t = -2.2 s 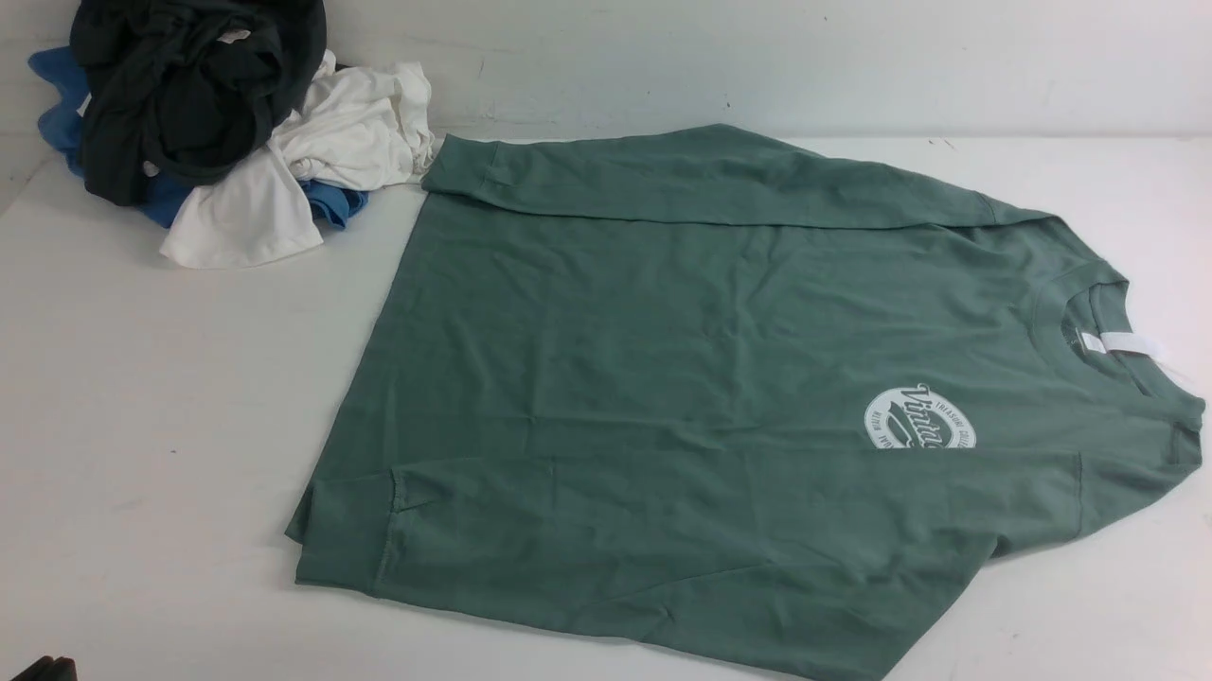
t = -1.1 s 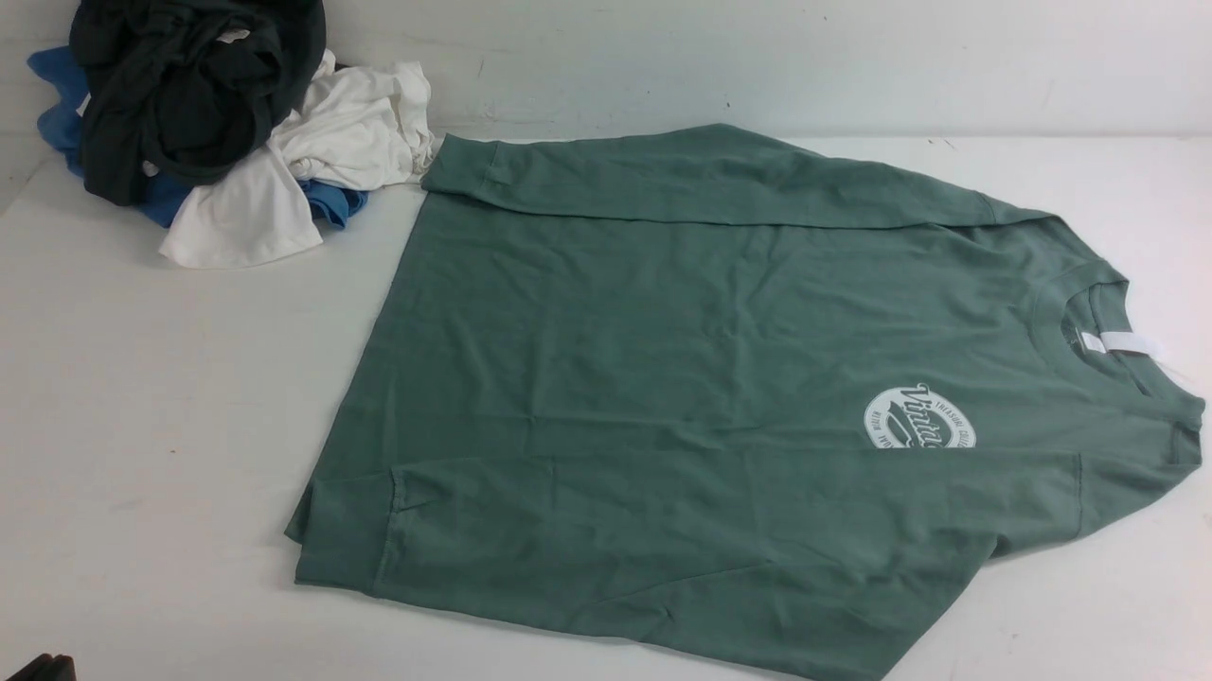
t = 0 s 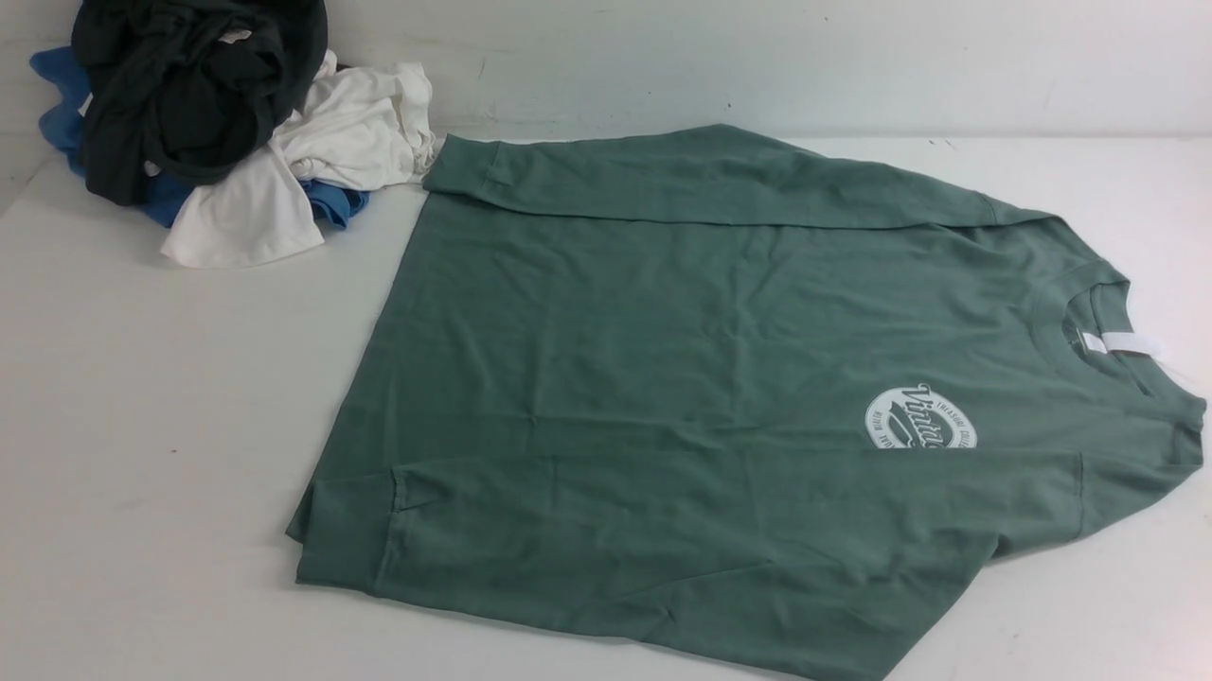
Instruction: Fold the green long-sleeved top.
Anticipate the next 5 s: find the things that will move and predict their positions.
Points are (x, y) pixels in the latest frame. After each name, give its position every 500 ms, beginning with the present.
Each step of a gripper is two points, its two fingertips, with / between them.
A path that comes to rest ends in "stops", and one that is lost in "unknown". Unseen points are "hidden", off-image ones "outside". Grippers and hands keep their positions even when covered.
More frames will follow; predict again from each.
robot's left gripper: outside (155, 342)/(155, 342) (375, 489)/(376, 489) (446, 556)/(446, 556) (406, 520)/(413, 524) (342, 544)/(386, 564) (380, 505)/(381, 505) (406, 181)/(406, 181) (435, 278)/(440, 281) (397, 145)/(440, 158) (419, 177)/(464, 173)
robot's right gripper: outside (1128, 557)/(1128, 557) (855, 543)/(855, 543) (929, 578)/(929, 577) (964, 461)/(965, 461) (920, 463)/(920, 462) (919, 461)/(919, 461) (924, 455)/(924, 455) (923, 455)/(924, 455) (876, 510)/(877, 509) (890, 578)/(890, 578)

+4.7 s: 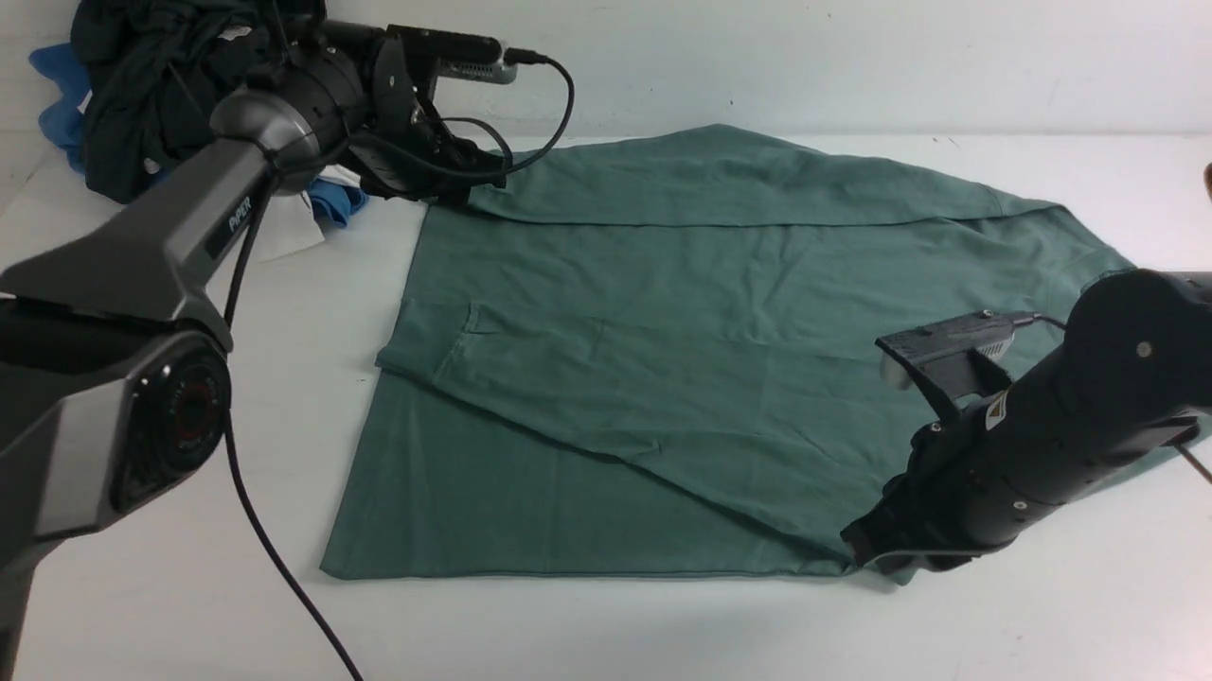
green long-sleeved top: (727, 367) (727, 367) (722, 378) (718, 389) stops
robot's left gripper: (428, 185)/(468, 190) (438, 212)/(479, 209) (500, 267)/(501, 268) (443, 206)/(444, 206) (437, 261)/(459, 271) (435, 237)/(449, 242) (440, 230)/(441, 230) (364, 199)/(409, 200) (403, 202)/(407, 202) (422, 104)/(423, 104) (390, 7)/(391, 7)
robot's right gripper: (881, 554)/(881, 553) (894, 591)/(895, 590) (840, 500)/(841, 500) (848, 496)/(848, 496) (840, 505)/(841, 505) (836, 515)/(837, 515) (848, 520)/(850, 519) (846, 522)/(847, 521) (845, 523)/(847, 522) (848, 521)/(849, 520) (858, 498)/(859, 498)

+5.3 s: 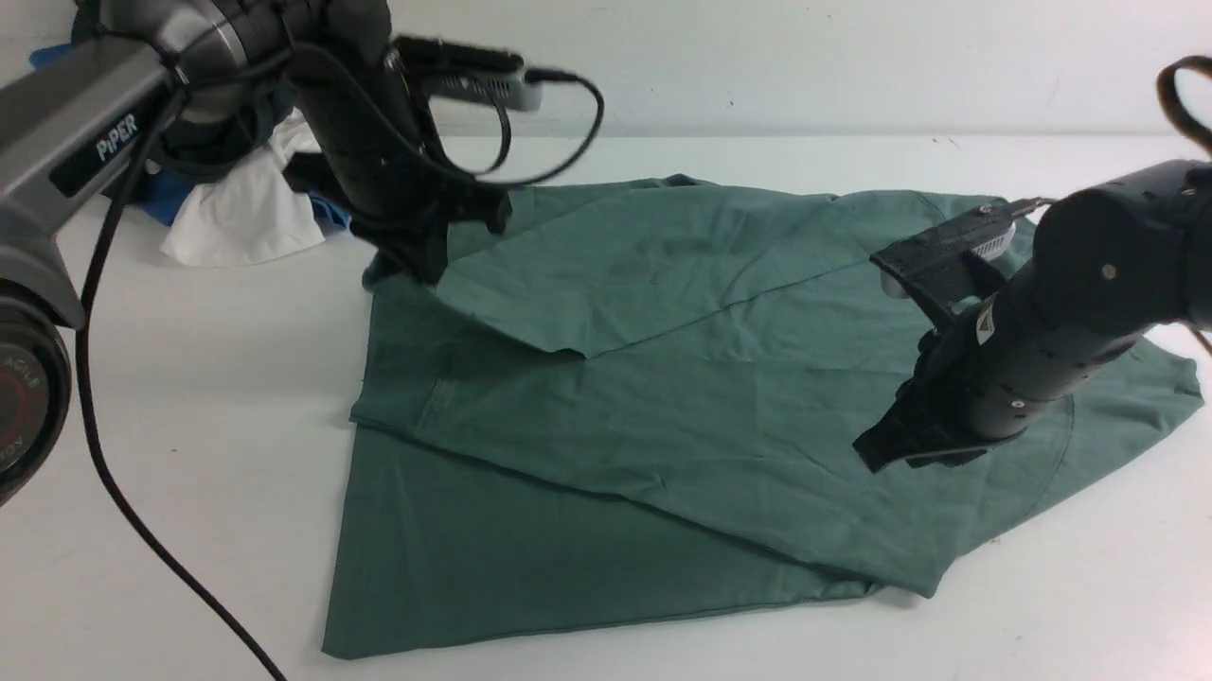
robot's left gripper: (431, 283)/(433, 283) (398, 237)/(402, 238) (371, 349)/(381, 354) (408, 374)/(438, 407) (441, 359)/(443, 361) (450, 411)/(452, 413) (471, 349)/(504, 375) (406, 417)/(427, 431) (387, 335)/(390, 338) (375, 362)/(408, 382) (356, 556)/(395, 604)
robot's right gripper: (912, 449)/(913, 448) (945, 415)/(946, 414) (950, 417)/(951, 416) (927, 414)/(928, 413) (927, 414)/(928, 413) (923, 406)/(924, 405) (923, 406)/(924, 405) (921, 405)/(922, 404) (918, 400)/(920, 399) (925, 419)/(926, 418) (911, 430)/(912, 429)

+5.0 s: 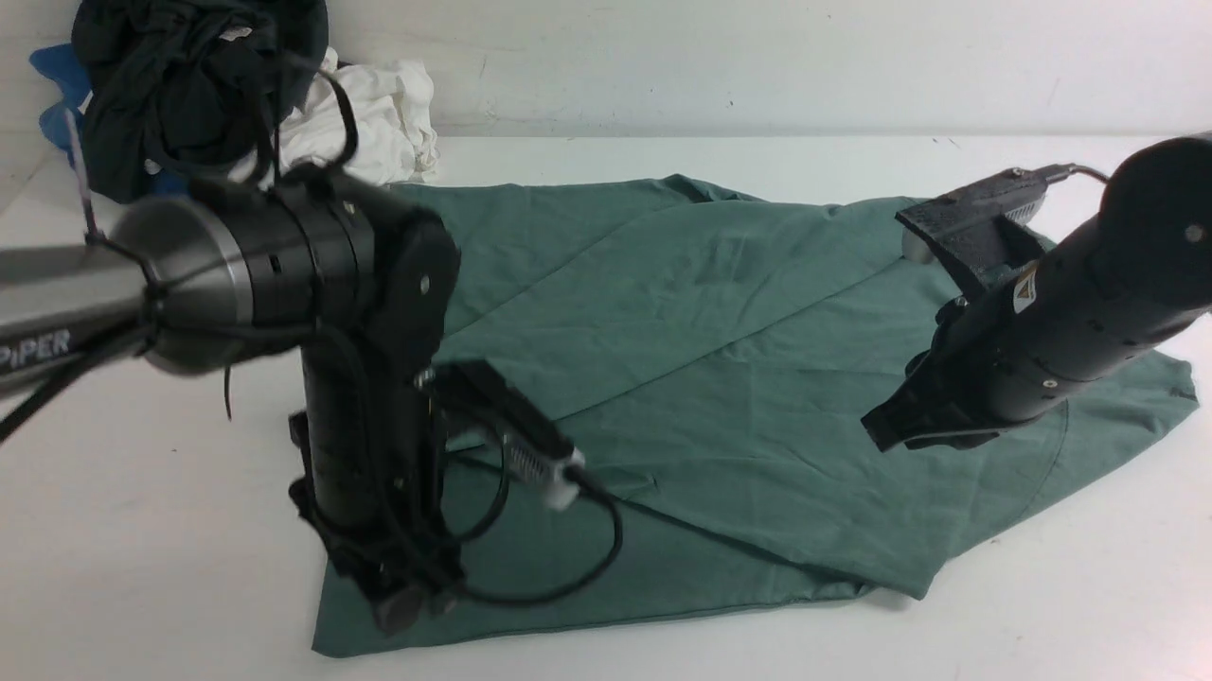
green long-sleeved top: (708, 403) (706, 402) (719, 387) (726, 381) (723, 384) (723, 384) (711, 377) (689, 365) stops
robot's left gripper: (356, 556)/(395, 604) (364, 644)/(368, 679) (309, 519)/(309, 519) (267, 484)/(267, 484) (234, 475)/(234, 475) (251, 486)/(251, 486) (255, 421)/(255, 421) (279, 176)/(279, 176) (288, 360)/(305, 368) (328, 421)/(354, 439) (323, 405)/(326, 407)
robot's right gripper: (911, 430)/(912, 429) (851, 428)/(852, 427) (930, 434)/(931, 432) (999, 507)/(1008, 489) (1003, 559)/(1024, 508) (1034, 543)/(1035, 540) (1064, 485)/(1065, 484) (982, 270)/(982, 270) (941, 370)/(942, 370) (934, 369)/(934, 369) (945, 388)/(945, 388)

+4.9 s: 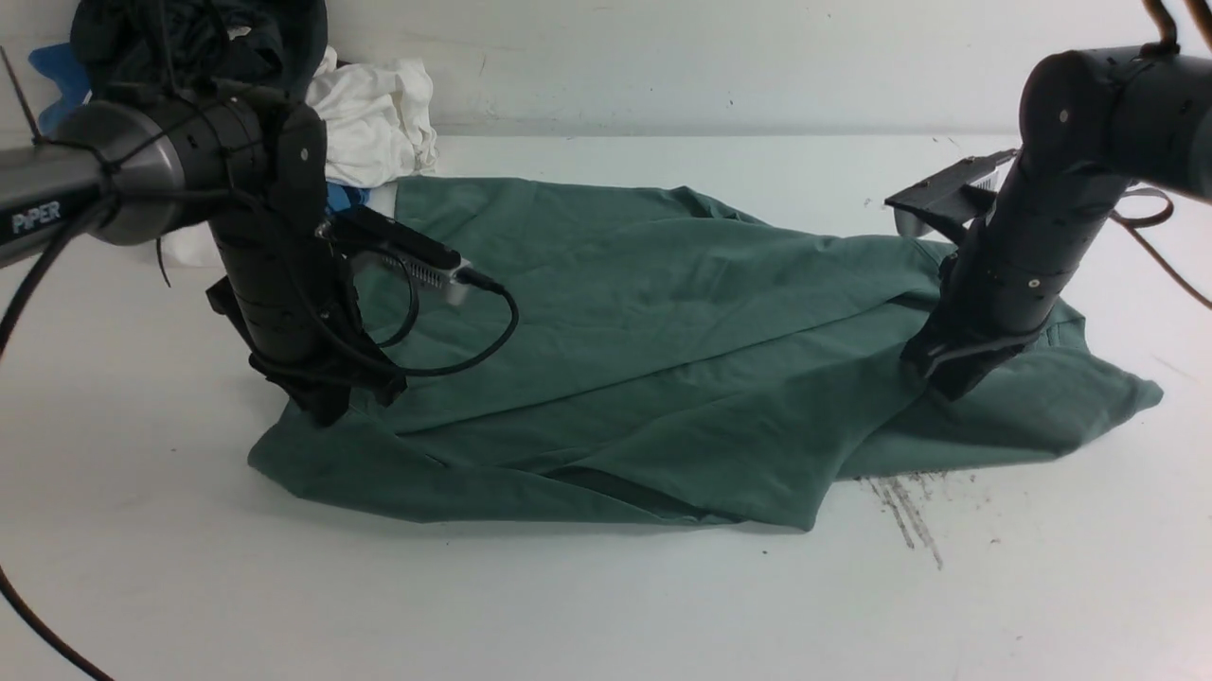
green long-sleeved top: (686, 361) (706, 371) (686, 340) (673, 330) (655, 297) (651, 285) (648, 279) (679, 300) (725, 333) (723, 341) (721, 350)
robot's left gripper: (328, 409)/(331, 411) (272, 356)/(276, 358) (282, 160)/(286, 161) (320, 216)/(323, 216) (327, 164)/(330, 163) (321, 167)/(347, 167) (304, 209)/(322, 211) (351, 354)/(351, 354) (355, 324)/(355, 324) (415, 265)/(415, 265) (453, 359)/(453, 359)
robot's right gripper: (942, 389)/(942, 388) (1055, 451)/(1055, 450) (1016, 273)/(1017, 272) (949, 269)/(949, 268) (924, 246)/(924, 245) (899, 219)/(916, 211) (926, 246)/(939, 243) (969, 356)/(969, 356) (1017, 335)/(1017, 335) (973, 322)/(975, 322) (902, 356)/(904, 356)

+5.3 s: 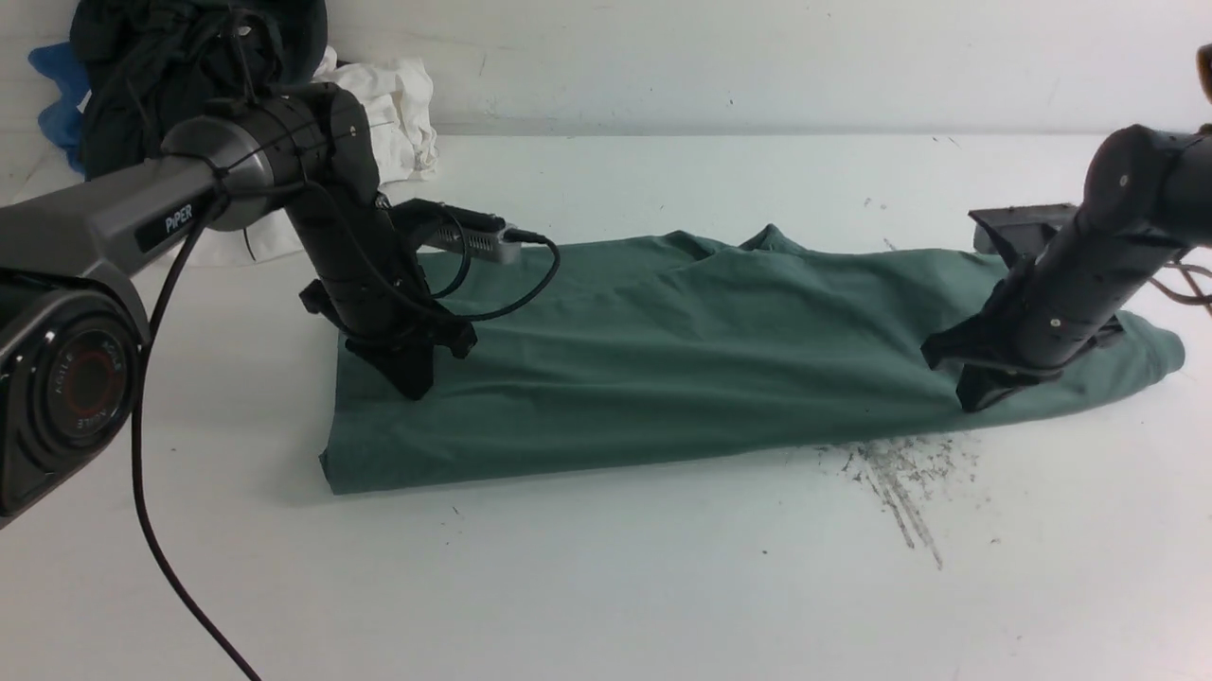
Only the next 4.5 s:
green long-sleeved top: (720, 356) (720, 357) (720, 358) (717, 344) (716, 318) stops
robot's left gripper: (420, 387)/(420, 387) (346, 302)/(371, 308) (363, 315)/(382, 319) (367, 253)/(368, 253) (383, 203)/(384, 204) (333, 128)/(387, 139) (239, 41)/(243, 42) (92, 46)/(93, 46) outside (55, 340)/(55, 340)
robot's right gripper: (960, 399)/(962, 398) (767, 244)/(787, 239) (724, 277)/(750, 268) (746, 229)/(748, 229) (744, 208)/(745, 207) (796, 128)/(827, 119) (1061, 246)/(1135, 248) (1051, 372)/(1122, 385) (1076, 341)/(1147, 351) (1067, 363)/(1136, 375)

